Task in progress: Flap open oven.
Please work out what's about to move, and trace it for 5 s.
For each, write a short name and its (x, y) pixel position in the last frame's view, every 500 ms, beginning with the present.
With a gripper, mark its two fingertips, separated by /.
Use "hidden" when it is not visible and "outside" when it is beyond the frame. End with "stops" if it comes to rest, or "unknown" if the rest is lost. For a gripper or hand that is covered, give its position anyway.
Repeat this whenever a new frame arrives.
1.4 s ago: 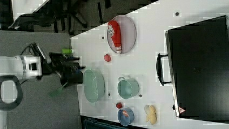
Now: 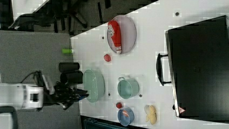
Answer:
blue oven door with black handle: (167, 69) (167, 69) (167, 69) (167, 69) (167, 69) (167, 69) (167, 69) (166, 69) (164, 68) (161, 68) (162, 68)
robot gripper: (87, 92)/(89, 95) (108, 82)/(111, 85) (130, 74)/(133, 76) (154, 72)/(157, 74) (159, 72)/(161, 74) (163, 72)/(166, 73) (167, 72)/(169, 72) (163, 70)/(164, 70) (158, 71)/(159, 71) (153, 72)/(154, 72) (152, 72)/(153, 73)

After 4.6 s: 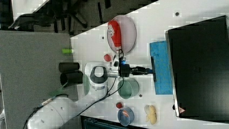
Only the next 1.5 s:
robot gripper: (152, 72)/(153, 72) (150, 71)/(152, 72) (133, 64)/(135, 65) (104, 57)/(106, 60)

